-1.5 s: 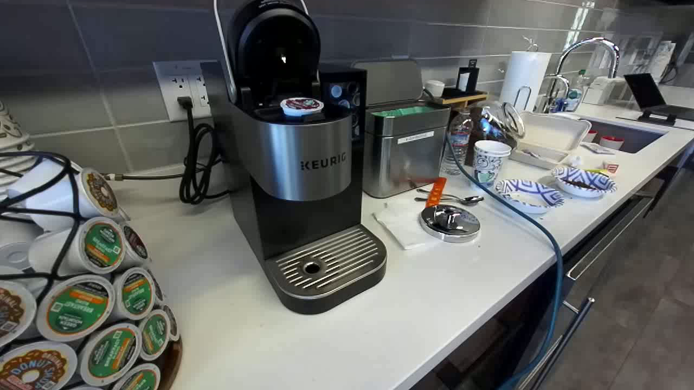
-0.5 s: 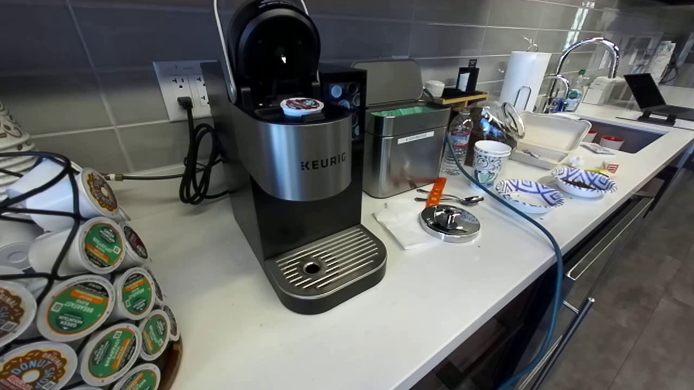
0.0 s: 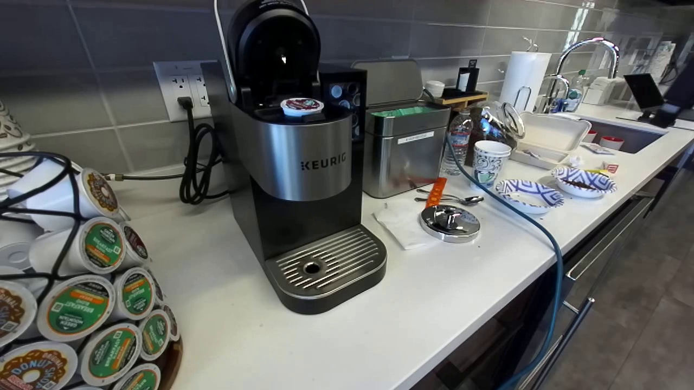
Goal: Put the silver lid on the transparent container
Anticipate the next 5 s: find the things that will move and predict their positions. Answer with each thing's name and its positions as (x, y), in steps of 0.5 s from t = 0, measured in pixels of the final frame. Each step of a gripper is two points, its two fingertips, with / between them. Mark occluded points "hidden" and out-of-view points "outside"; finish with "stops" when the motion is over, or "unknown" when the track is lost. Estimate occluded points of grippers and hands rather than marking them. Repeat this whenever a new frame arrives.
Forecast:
round silver lid: (450, 222) (450, 222) (450, 222) (450, 222) (450, 222) (450, 222) (450, 222) (450, 221) (446, 213) (453, 175) (495, 136)
black two-finger gripper: (639, 119)/(657, 126) (562, 152)/(574, 158) (485, 184)/(491, 191) (465, 196)/(470, 205) (453, 205)/(457, 217) (441, 214)/(446, 227) (443, 218)/(447, 227) (442, 218)/(445, 226) (439, 209)/(442, 217) (449, 167)/(453, 174) (493, 127)/(497, 134)

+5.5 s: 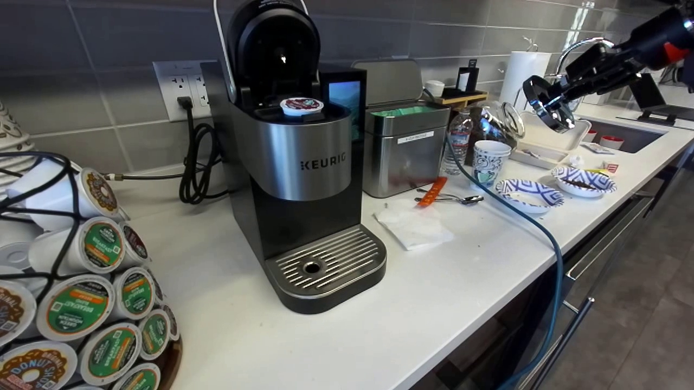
round silver lid: (548, 104) (572, 83) (590, 70) (585, 84) (578, 92) (560, 106) (549, 116) (543, 113) (536, 112) (527, 115) (523, 116)
black two-finger gripper: (548, 96)/(552, 103) (573, 78)/(577, 85) (595, 66)/(597, 73) (591, 80)/(593, 88) (583, 88)/(585, 96) (564, 100)/(567, 108) (552, 110)/(555, 118) (546, 107)/(549, 115) (538, 107)/(541, 115) (529, 110)/(533, 117) (526, 110)/(529, 118)

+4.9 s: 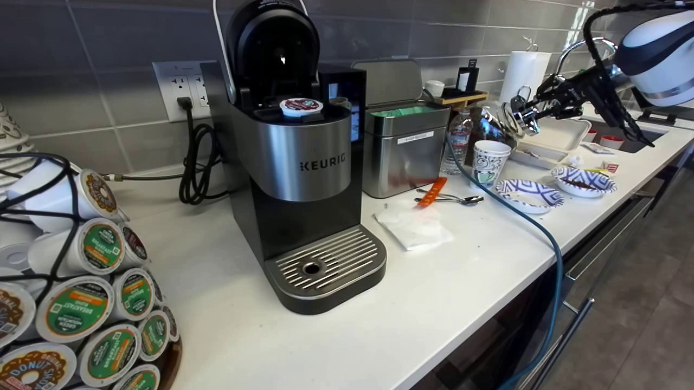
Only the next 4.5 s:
round silver lid: (524, 116) (523, 116) (520, 117) (516, 118) (514, 119) (513, 120) stops
black two-finger gripper: (526, 110)/(529, 118) (525, 110)/(528, 118) (522, 111)/(525, 119) (519, 112)/(522, 120) (516, 113)/(520, 121) (515, 112)/(520, 122) (515, 111)/(520, 122) (516, 110)/(522, 123) (518, 108)/(527, 128) (531, 95)/(549, 120)

